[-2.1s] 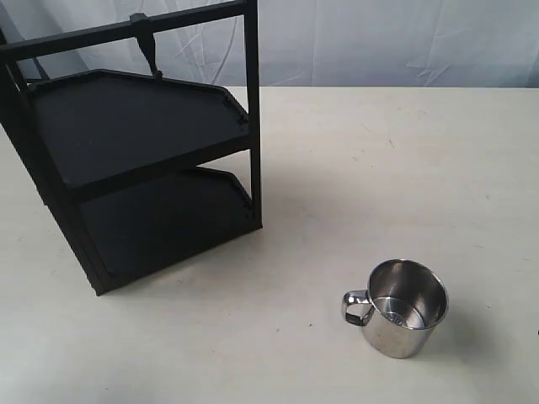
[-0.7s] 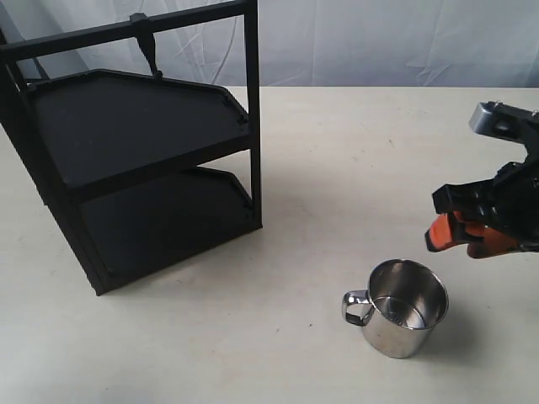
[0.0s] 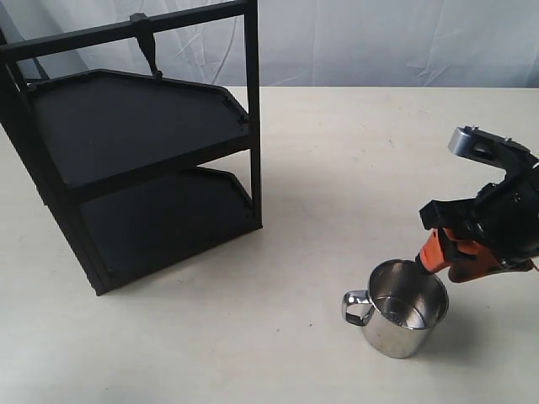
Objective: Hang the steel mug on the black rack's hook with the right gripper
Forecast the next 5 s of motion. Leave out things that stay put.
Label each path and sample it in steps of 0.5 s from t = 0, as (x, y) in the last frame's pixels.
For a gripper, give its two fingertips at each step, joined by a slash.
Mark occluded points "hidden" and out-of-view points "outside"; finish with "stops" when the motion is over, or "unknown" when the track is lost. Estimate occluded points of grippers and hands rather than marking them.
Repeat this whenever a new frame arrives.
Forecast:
steel mug: (403, 309) (398, 309) (373, 307) (298, 245) (223, 183) (163, 132) (164, 129) (166, 125) (164, 123) (166, 129) (168, 136)
robot's right gripper: (419, 275)/(456, 282) (406, 304)/(442, 311) (400, 321)/(402, 321) (288, 225)/(289, 227) (217, 177)/(218, 180) (185, 182)/(187, 185) (184, 176)/(185, 179) (185, 178)/(186, 182) (180, 173)/(181, 176) (181, 173)/(182, 176) (186, 181)/(187, 184)

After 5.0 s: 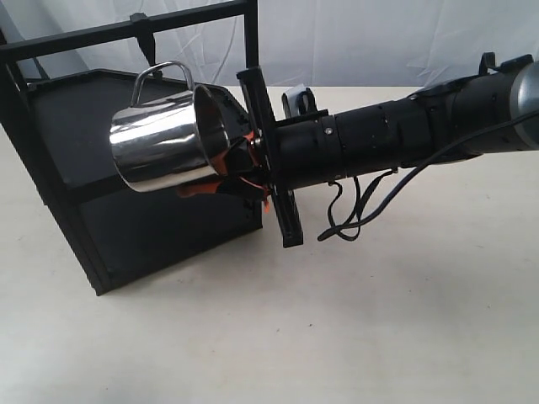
robot's right gripper: (186, 181)/(187, 184) (187, 184)/(188, 187) (187, 181)/(190, 191) (184, 172)/(193, 195) (184, 171)/(193, 195) (184, 171)/(193, 194) (178, 158)/(198, 207) (186, 148)/(206, 197) (204, 140)/(222, 188) (223, 124)/(240, 172) (247, 106)/(265, 154)

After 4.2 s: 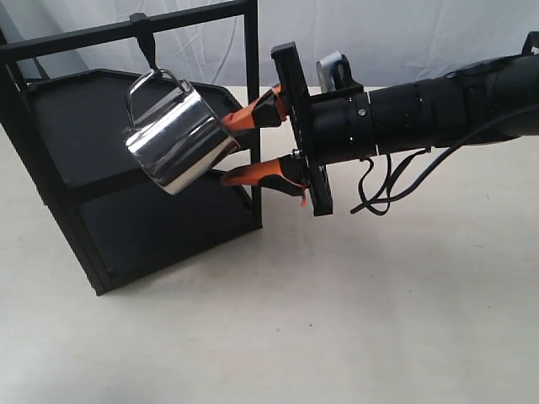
robot's right gripper: (213, 131)/(231, 179) (232, 112)/(247, 161) (258, 115)/(274, 147) (367, 95)/(367, 95) outside outside outside outside outside outside outside

